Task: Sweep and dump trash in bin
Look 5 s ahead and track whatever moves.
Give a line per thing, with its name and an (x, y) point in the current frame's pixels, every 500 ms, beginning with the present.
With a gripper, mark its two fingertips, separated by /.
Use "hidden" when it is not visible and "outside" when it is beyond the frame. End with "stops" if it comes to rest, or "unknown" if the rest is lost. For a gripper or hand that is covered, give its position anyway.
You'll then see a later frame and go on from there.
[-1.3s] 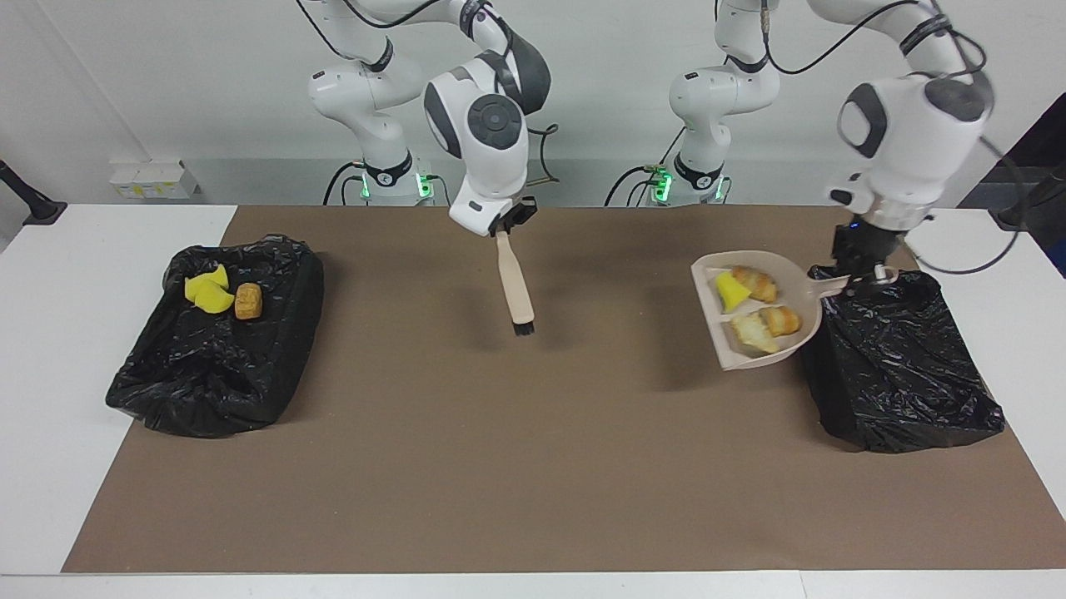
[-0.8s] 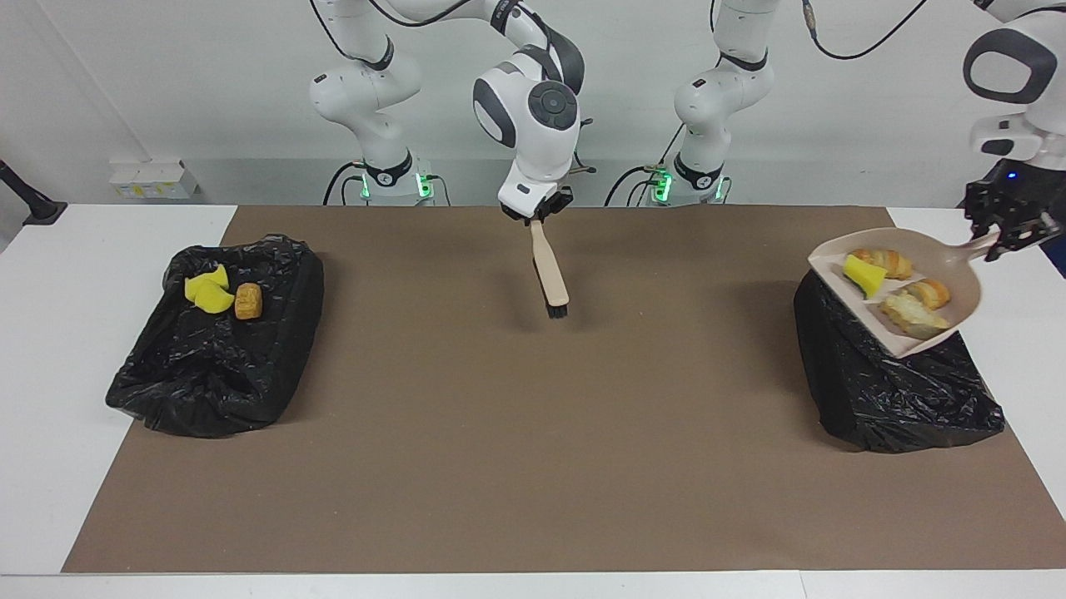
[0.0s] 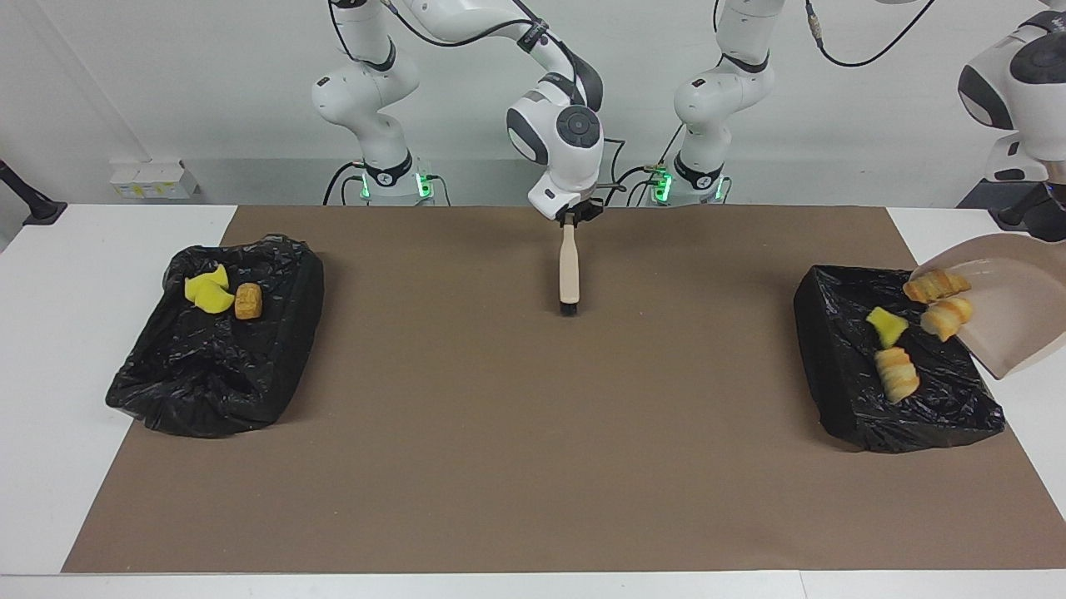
beige dustpan: (1003, 298) (1009, 278) (935, 283) (846, 297) (725, 340) (655, 374) (611, 418) (593, 436) (586, 443) stops
small croissant: (934, 286) (873, 317) hidden hidden (860, 314) stops
small bread roll: (946, 316) (891, 348) hidden hidden (888, 346) stops
long striped pastry: (896, 373) (878, 384) stops
robot's left gripper: outside outside outside (906, 230)/(924, 240) (748, 273)/(766, 280) (663, 300)/(680, 304) (593, 351)/(609, 351) (570, 369)/(586, 368) (562, 371)/(590, 370) (592, 342)/(643, 343) (717, 264)/(776, 262)
robot's right gripper: (562, 225)/(573, 226) (561, 223)/(588, 223) (535, 210)/(580, 211) (477, 232)/(527, 229) (354, 259)/(411, 255) (260, 243)/(320, 244) (243, 226)/(301, 230) stops

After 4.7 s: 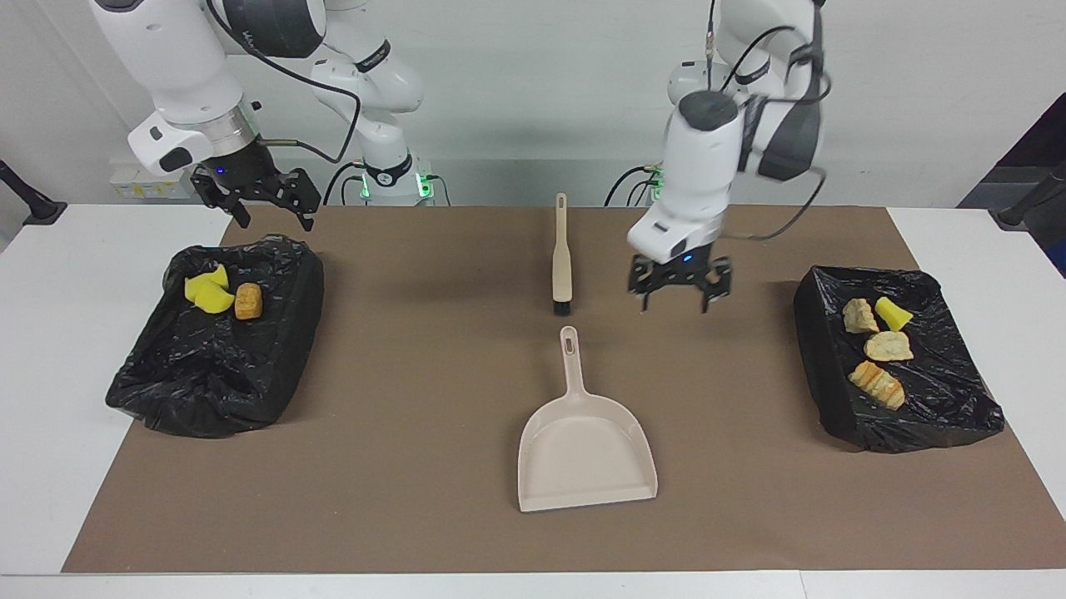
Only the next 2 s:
robot's left gripper: (649, 308)/(703, 309) (754, 239)/(814, 238) (824, 188)/(893, 194) (829, 198)/(899, 205) (825, 198)/(891, 201)

